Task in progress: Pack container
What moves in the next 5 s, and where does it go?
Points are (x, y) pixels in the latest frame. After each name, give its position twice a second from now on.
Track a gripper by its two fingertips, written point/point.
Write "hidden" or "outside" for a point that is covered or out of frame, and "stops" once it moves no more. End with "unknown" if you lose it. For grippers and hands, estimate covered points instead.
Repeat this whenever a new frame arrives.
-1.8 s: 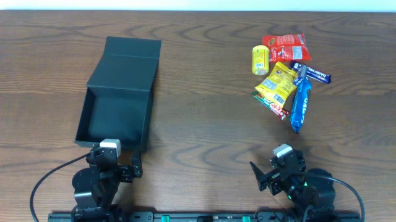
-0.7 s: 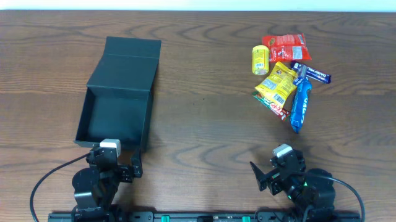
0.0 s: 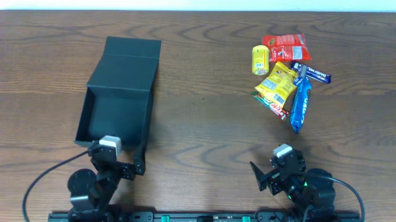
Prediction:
dark green box with open lid: (120, 94) (120, 94) (120, 94) (120, 94) (120, 94) (121, 94) (123, 96) (151, 90) (180, 81) (200, 74) (199, 77)
left gripper: (143, 145)/(95, 141) (132, 121)/(80, 120) (135, 115)/(85, 119) (160, 125)/(120, 121) (162, 126)/(135, 122) (155, 122)/(147, 121) (158, 120)/(152, 120) (184, 116)/(178, 115) (211, 108)/(205, 107) (229, 98)/(223, 98) (231, 98)/(225, 98)

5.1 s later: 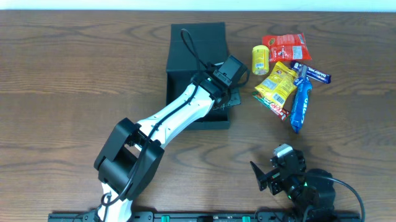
left gripper: (231, 97)/(225, 98) (241, 89)/(213, 88) (212, 88)/(176, 86) (192, 86)/(155, 84) (180, 79)/(142, 78) (177, 65)/(140, 65) (172, 57)/(135, 58) (165, 51)/(129, 53) (160, 46)/(124, 49) stops
right gripper: (251, 162)/(286, 147) (251, 162)/(286, 147) (251, 162)/(286, 147) (248, 153)/(276, 138) (255, 138)/(281, 127) (275, 114)/(310, 115) (283, 108)/(316, 112) (287, 105)/(317, 111) (292, 104)/(316, 111) (297, 104)/(311, 109) (301, 102)/(313, 105)

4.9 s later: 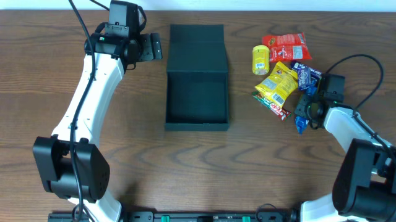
blue Oreo pack: (306, 106) (316, 89) (309, 64) (253, 53) (198, 73) (197, 78) (198, 86) (197, 97) (198, 98) (198, 96) (198, 92)
left gripper: (160, 46)/(124, 49) (160, 46)/(124, 49) (157, 46)/(121, 49) (138, 44)/(102, 50) (115, 43)/(80, 51) (115, 45)/(80, 52) stops
right gripper: (299, 105)/(311, 109) (309, 88)/(321, 92) (302, 67)/(315, 70) (251, 64)/(263, 62) (202, 83)/(210, 74) (199, 87)/(206, 77) (197, 92)/(204, 81) (194, 99)/(205, 80) (199, 105)/(207, 94) (202, 108)/(208, 100) (203, 105)/(209, 98)

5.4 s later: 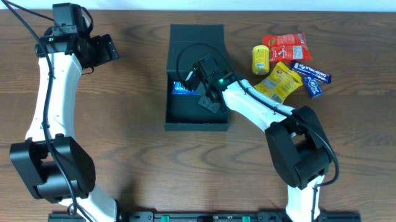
right gripper: (204, 104)/(210, 97) (226, 73)/(244, 70) (249, 42)/(278, 44) (266, 26)/(301, 31) (275, 31)/(307, 38) (277, 38)/(299, 43) (281, 39)/(294, 43) (283, 31)/(303, 35) (285, 21)/(316, 26) (287, 35)/(319, 42) (290, 41)/(308, 46)

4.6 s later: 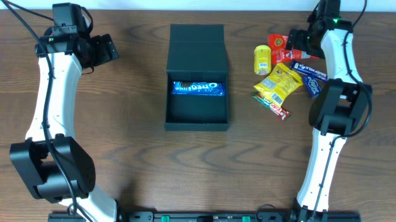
red snack bag: (292, 47) (286, 44) (283, 42) (277, 37) (277, 38) (282, 43) (287, 47) stops
right gripper: (288, 41)/(319, 47) (291, 41)/(305, 45) (292, 44)/(301, 47) (288, 47)/(296, 49) (271, 8)/(294, 14) (270, 24)/(287, 29) (270, 31)/(286, 38) (276, 12)/(307, 30) (279, 28)/(308, 54) (275, 36)/(303, 60) (282, 42)/(291, 52)

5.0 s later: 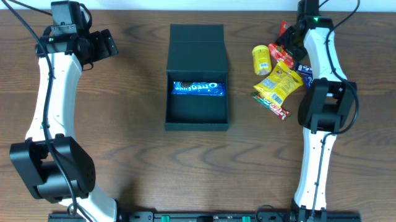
red snack bag: (287, 45) (289, 42) (289, 22) (233, 32) (208, 42) (188, 70) (186, 87) (182, 99) (185, 107) stops
right gripper: (282, 42)/(291, 52) (283, 40)/(292, 49) (284, 22)/(293, 30) (234, 29)/(240, 39) (214, 39)/(220, 50) (195, 66)/(201, 76) (188, 82)/(192, 91) (181, 93)/(185, 102) (174, 97)/(198, 102) (179, 99)/(195, 102) (183, 104)/(191, 105)

